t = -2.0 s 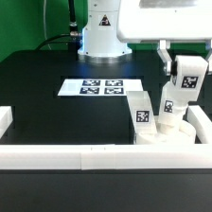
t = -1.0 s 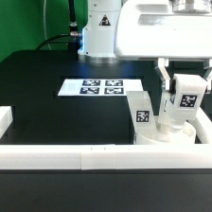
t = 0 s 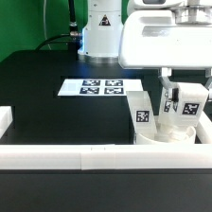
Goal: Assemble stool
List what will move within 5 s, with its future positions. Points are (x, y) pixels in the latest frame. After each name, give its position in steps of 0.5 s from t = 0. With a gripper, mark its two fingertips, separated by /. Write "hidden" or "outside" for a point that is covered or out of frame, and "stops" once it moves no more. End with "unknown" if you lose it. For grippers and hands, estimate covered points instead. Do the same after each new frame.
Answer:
white stool leg: (188, 110) (189, 109) (187, 113) (186, 116) stops
gripper: (178, 100)/(201, 100) (178, 98)/(201, 98) (177, 103)/(199, 103) (174, 108)/(196, 108) (176, 108)/(198, 109) (166, 103)/(208, 103) (161, 92)/(206, 92) (169, 92)/outside (171, 90)/outside (169, 101)/(210, 101) (179, 101)/(202, 101)

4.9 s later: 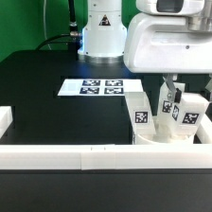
white stool leg: (188, 117) (185, 117) (191, 116) (190, 115) (191, 114) (192, 114) (191, 114) stops
round white stool seat with two legs: (161, 126) (161, 126) (171, 126) stops
gripper: (178, 101)/(203, 101) (177, 100)/(200, 100) (185, 98)/(207, 102) (187, 97)/(204, 102) (196, 97)/(200, 101) (200, 97)/(196, 101) (200, 98)/(192, 102) (204, 94)/(192, 102) (202, 83)/(202, 89) (188, 78)/outside (181, 79)/outside

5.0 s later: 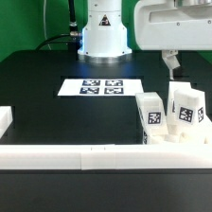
white stool leg: (190, 115) (190, 115) (190, 115) (190, 115) (189, 115) (188, 115) (188, 115) (187, 115) (190, 115) (194, 116) (197, 117)
round white stool seat with two legs: (171, 126) (171, 126) (171, 126) (171, 126) (171, 126) (170, 126) (168, 126) (167, 126) (169, 126) (171, 126) (171, 126)
gripper: (181, 79)/outside (177, 79)/outside (179, 84)/outside (181, 90)/outside (181, 98)/(210, 91) (183, 104)/(207, 98) (182, 103)/(199, 99) (180, 102)/(201, 101) (181, 101)/(204, 104) (186, 99)/(206, 105) (193, 100)/(201, 106)

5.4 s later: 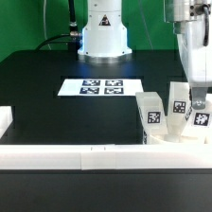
gripper: (197, 100)/(199, 106) (202, 102)/(195, 106) (205, 100)/(193, 103) (210, 81)/(203, 83) (199, 82)/outside (196, 83)/outside (182, 84)/outside (181, 92)/outside (187, 98)/outside (192, 99)/outside (190, 108)/outside

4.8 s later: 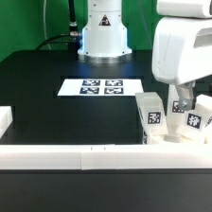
white stool leg: (198, 119) (198, 119) (197, 120) (196, 121) (194, 121) (194, 120) (191, 120) (191, 120) stops
gripper: (191, 106)/outside (190, 111)/outside (194, 108)/(208, 104) (190, 107)/(210, 105) (186, 104)/(210, 108) (189, 102)/(208, 109) (189, 102)/(200, 109) (196, 101)/(194, 107) (197, 102)/(192, 107) (201, 102)/(190, 106) (209, 77)/(198, 81)

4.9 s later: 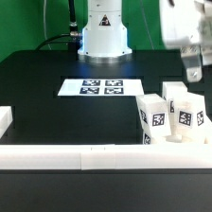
gripper: (207, 85)/(194, 90) (207, 70)/(208, 70) (185, 74)/outside (172, 76)/(210, 73) (170, 74)/outside (169, 75)/(210, 74) (185, 84)/outside (193, 92)/outside (192, 94)/outside (191, 103)/outside (186, 109)/outside

